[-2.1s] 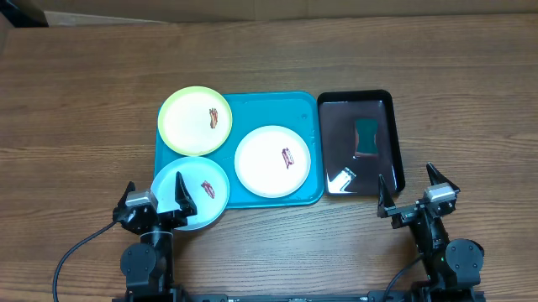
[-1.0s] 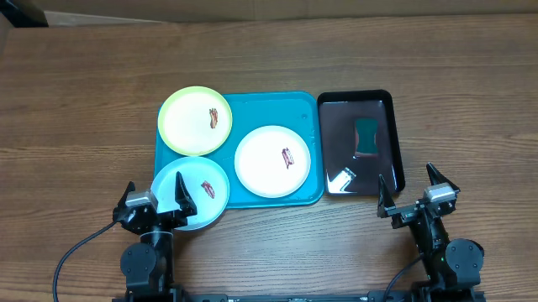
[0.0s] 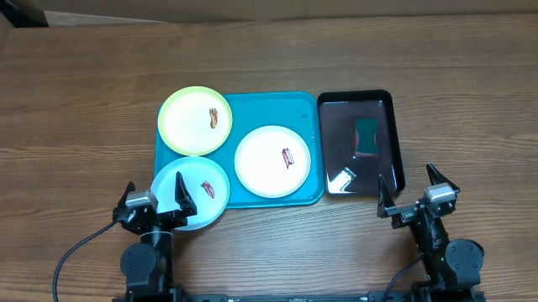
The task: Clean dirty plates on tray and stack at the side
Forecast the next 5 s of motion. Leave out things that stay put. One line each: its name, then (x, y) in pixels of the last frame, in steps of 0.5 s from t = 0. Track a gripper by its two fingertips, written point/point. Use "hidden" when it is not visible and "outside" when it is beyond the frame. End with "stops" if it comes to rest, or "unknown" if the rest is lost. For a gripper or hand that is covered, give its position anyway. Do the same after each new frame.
robot's left gripper: (135, 183)/(178, 174) (169, 183)/(209, 186) (156, 201)/(203, 196) (181, 180)/(220, 163) (203, 162)/(227, 153) (218, 154)/(218, 154) (215, 157)/(229, 154) (218, 161)/(235, 157) stops
robot's right gripper: (381, 177)/(426, 165) (381, 177)/(426, 165) (381, 177)/(426, 165) (381, 177)/(426, 165) (376, 178)/(421, 161) (377, 178)/(418, 162) (374, 127)/(411, 128) (356, 129)/(383, 130) (356, 128)/(379, 128) (354, 136)/(376, 136) (355, 139)/(376, 140)

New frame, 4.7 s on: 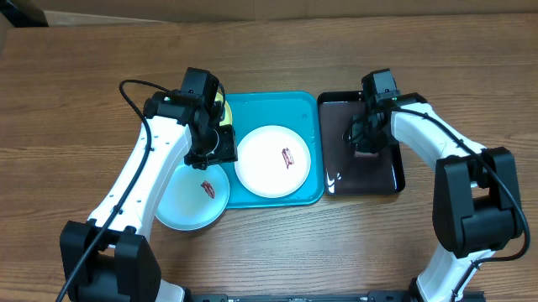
robot's left gripper: (216, 161)/(236, 157) (216, 162)/(236, 157) (216, 162)/(236, 157) (216, 161)/(237, 157) (217, 160)/(236, 156) (217, 161)/(233, 158) (226, 164)/(238, 161) (233, 169)/(243, 167) (235, 170)/(240, 169) (235, 167)/(242, 165) (238, 166)/(238, 166)
robot's right gripper: (354, 137)/(375, 137) (355, 139)/(376, 139) (357, 138)/(374, 139) (369, 133)/(370, 133) (370, 130)/(370, 130) (367, 134)/(367, 134) stops

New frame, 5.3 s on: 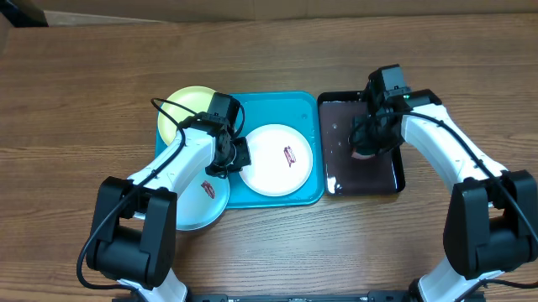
green sponge: (363, 140) (353, 118) (293, 146) (291, 154) (291, 157) (290, 158) (289, 158) (284, 160) (296, 150) (319, 132) (356, 142)
robot's right gripper: (362, 140)/(362, 140) (351, 117)/(351, 117) (297, 137)/(297, 137) (297, 146)/(297, 146) (298, 149)/(298, 149) (295, 152)/(295, 152) (292, 154)/(292, 153) (284, 157)/(284, 157) (267, 172)/(267, 172) (319, 132)/(319, 132) (349, 142)/(360, 141)

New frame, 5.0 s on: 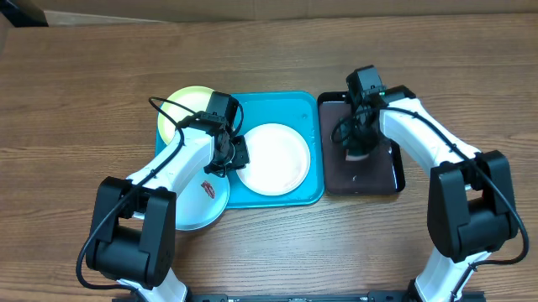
white plate: (273, 159) (273, 159) (273, 159) (274, 159) (272, 152) (268, 121) (298, 88) (351, 88) (380, 86) (388, 86) (385, 93)
robot's left gripper: (232, 165)/(241, 163) (233, 165)/(240, 163) (234, 165)/(240, 163) (238, 164)/(240, 163) (237, 167)/(237, 167) (230, 126)/(230, 126) (254, 87)/(254, 87) (318, 88)/(318, 88) (344, 85)/(344, 85) (366, 77)/(366, 78) (369, 79)/(370, 79)
robot's right gripper: (349, 142)/(360, 141) (359, 123)/(381, 125) (380, 113)/(416, 124) (379, 113)/(415, 124) (384, 109)/(420, 122) (442, 110)/(471, 134) stops

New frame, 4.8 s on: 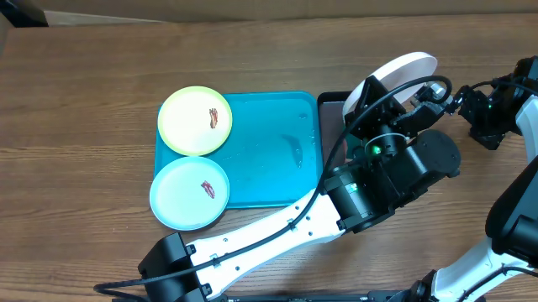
white plate: (390, 86) (378, 103) (345, 117) (189, 80) (116, 105) (94, 124) (98, 131) (100, 136) stops
robot's left gripper: (370, 79)/(370, 79) (359, 94)/(359, 94) (303, 99)/(303, 99) (154, 92)/(155, 92) (64, 139)/(64, 138) (69, 164)/(81, 142) (122, 143)/(133, 125) (171, 147)/(192, 133) (195, 135)/(221, 127) (192, 140)/(221, 131) (168, 136)/(208, 125)

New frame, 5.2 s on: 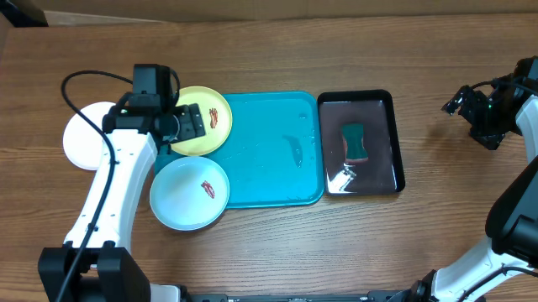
yellow plate: (195, 121) (195, 121) (195, 121) (195, 121) (195, 121) (195, 121) (195, 121) (216, 128) (257, 135) (271, 143) (271, 143)
robot's left gripper: (159, 134)/(195, 124) (144, 137)/(165, 126) (159, 137)/(168, 132) (159, 136)/(168, 132) (163, 132)/(164, 132) (160, 134)/(168, 130) (163, 141)/(168, 138) (183, 138)/(183, 138) (226, 140)/(226, 140) (224, 141)/(234, 137) (233, 136)/(242, 135)

